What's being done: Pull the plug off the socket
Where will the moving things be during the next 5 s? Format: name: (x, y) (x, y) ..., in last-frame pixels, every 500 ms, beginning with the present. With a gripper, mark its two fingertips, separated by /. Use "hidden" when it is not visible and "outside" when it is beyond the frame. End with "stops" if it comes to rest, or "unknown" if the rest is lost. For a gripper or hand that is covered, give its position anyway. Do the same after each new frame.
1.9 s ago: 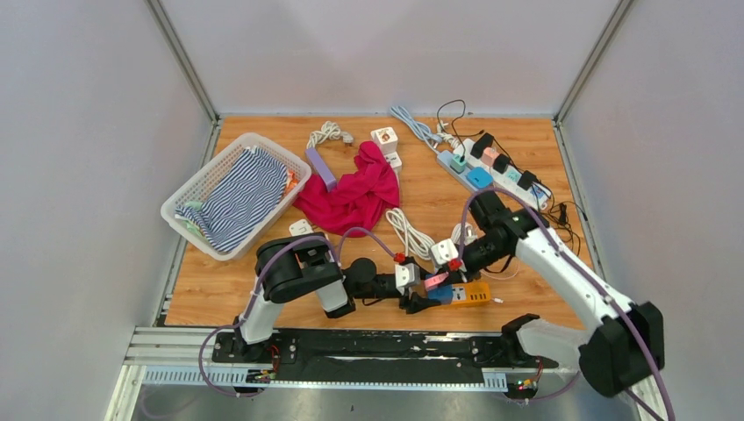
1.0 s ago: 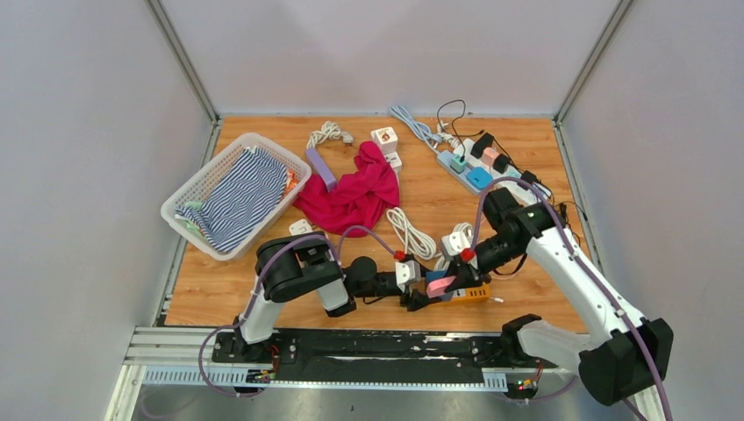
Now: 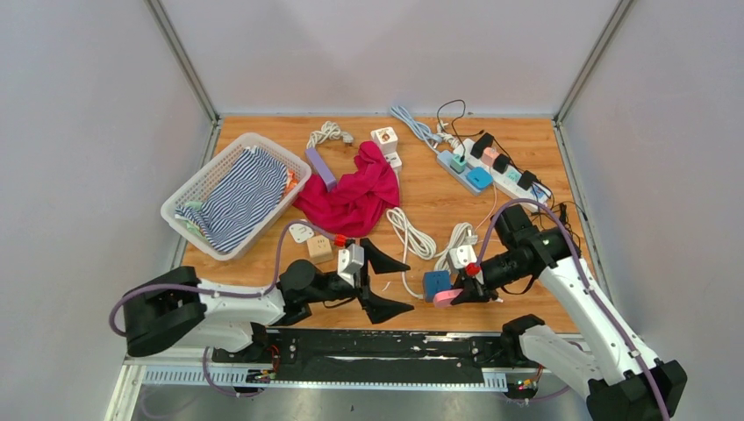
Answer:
pink plug adapter: (448, 297) (448, 297) (448, 294) (442, 299) (380, 256) (326, 215) (311, 217) (317, 223) stops
robot's left gripper: (411, 269)/(414, 306) (426, 273)/(433, 310) (445, 296)/(446, 302) (439, 302)/(440, 306) (379, 265)/(381, 268) (326, 219)/(328, 219) (309, 222)/(312, 221) (299, 220)/(313, 212) (315, 220)/(336, 224) (371, 249)/(383, 277) (413, 273)/(416, 312)
robot's right gripper: (450, 302)/(449, 295) (450, 302)/(448, 295) (450, 300)/(448, 293) (454, 315)/(444, 282) (455, 314)/(445, 280) (456, 312)/(446, 279) (455, 312)/(446, 279) (455, 311)/(446, 278) (456, 311)/(447, 277) (456, 307)/(450, 273) (456, 300)/(453, 267)

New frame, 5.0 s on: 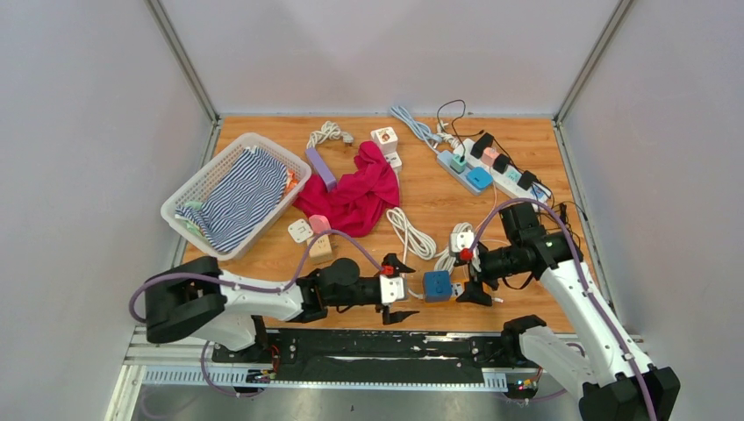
blue cube plug adapter: (437, 286) (438, 286) (439, 287) (439, 287) (424, 288) (419, 288) (417, 289) (417, 290) (419, 290) stops
orange power strip with white cord: (457, 291) (457, 291) (458, 291) (458, 291) (446, 292) (441, 292) (439, 293) stops
robot's left gripper: (416, 273)/(420, 311) (434, 274)/(438, 305) (440, 277)/(444, 300) (439, 278)/(444, 301) (421, 280)/(426, 303) stops
robot's right gripper: (456, 299)/(454, 266) (460, 284)/(465, 254) (462, 281)/(468, 251) (464, 279)/(472, 251) (458, 296)/(455, 260) (452, 304)/(440, 272) (451, 302)/(443, 279) (449, 300)/(443, 283) stops

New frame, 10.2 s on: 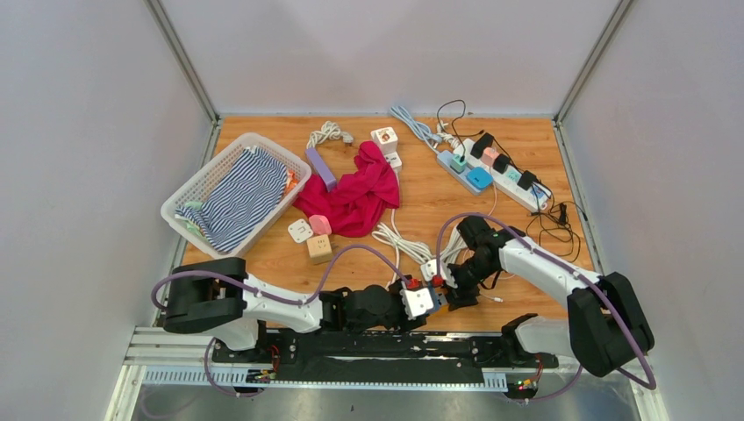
blue cube plug adapter: (429, 300) (431, 303) (434, 306) (422, 305) (401, 304) (382, 290) (369, 275) (356, 260) (342, 245) (317, 234) (297, 231)
robot's left gripper: (422, 291)/(430, 314) (424, 291)/(432, 313) (430, 294)/(436, 319) (422, 292)/(429, 318) (401, 295)/(409, 319) (380, 278)/(390, 299) (367, 267)/(380, 283) (358, 256)/(371, 267) (333, 239)/(351, 242) (307, 231)/(326, 229) (287, 232)/(306, 226)
robot's right gripper: (450, 308)/(443, 291) (452, 308)/(445, 291) (454, 306)/(448, 289) (454, 306)/(448, 289) (455, 307)/(446, 280) (454, 297)/(447, 263) stops

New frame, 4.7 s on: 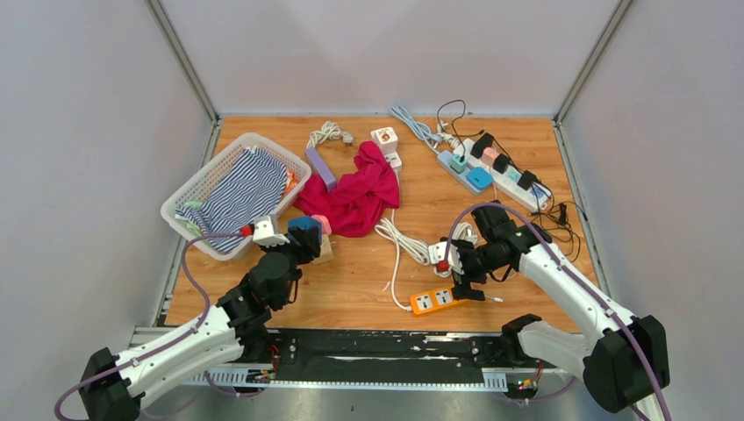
blue cube plug adapter: (305, 230) (291, 233) (279, 243) (273, 253) (271, 256) hidden hidden hidden (271, 257) stops
robot's left gripper: (295, 230)/(314, 225) (282, 233)/(300, 226) (278, 240)/(296, 230) (279, 246)/(296, 235) (278, 247)/(297, 234) (276, 246)/(300, 230) (268, 248)/(294, 230) (284, 243)/(310, 231) (316, 241)/(340, 244) (336, 251)/(360, 260) (340, 247)/(362, 259)
robot's right gripper: (454, 298)/(447, 264) (454, 298)/(447, 264) (455, 298)/(447, 265) (455, 298)/(447, 265) (455, 298)/(448, 265) (455, 298)/(448, 265) (455, 298)/(448, 265) (455, 298)/(448, 265) (454, 304)/(445, 271) (449, 315)/(435, 285) (445, 313)/(435, 292)

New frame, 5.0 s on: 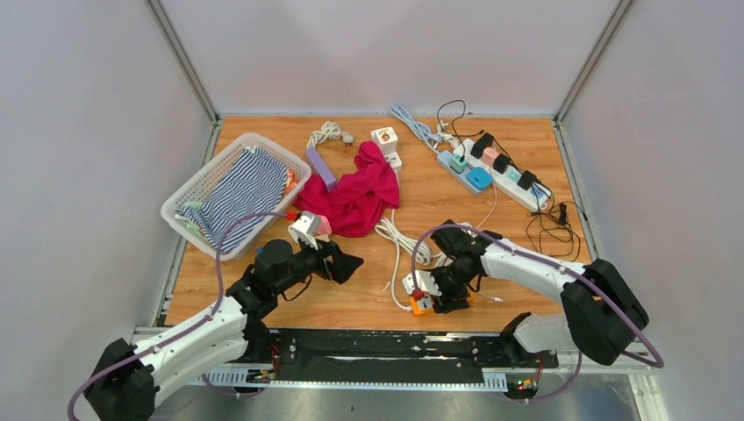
orange power strip with white cord: (442, 300) (442, 299) (444, 296) (446, 292) (446, 293) (446, 293) (446, 292) (448, 292) (445, 292) (420, 281) (381, 246)
robot's left gripper: (340, 247)/(363, 259) (350, 256)/(369, 270) (374, 273)/(386, 298) (400, 280)/(405, 316) (421, 277)/(425, 313) (423, 282)/(430, 315) (427, 283)/(435, 310) (431, 289)/(435, 308) (429, 292)/(433, 310) (395, 288)/(403, 304) (359, 255)/(371, 266)
robot's right gripper: (445, 312)/(435, 292) (445, 309)/(437, 292) (449, 307)/(440, 290) (451, 304)/(443, 286) (452, 306)/(443, 288) (452, 305)/(443, 287) (452, 305)/(443, 287) (452, 304)/(444, 286) (453, 310)/(441, 279) (455, 306)/(444, 269) (456, 305)/(445, 268)

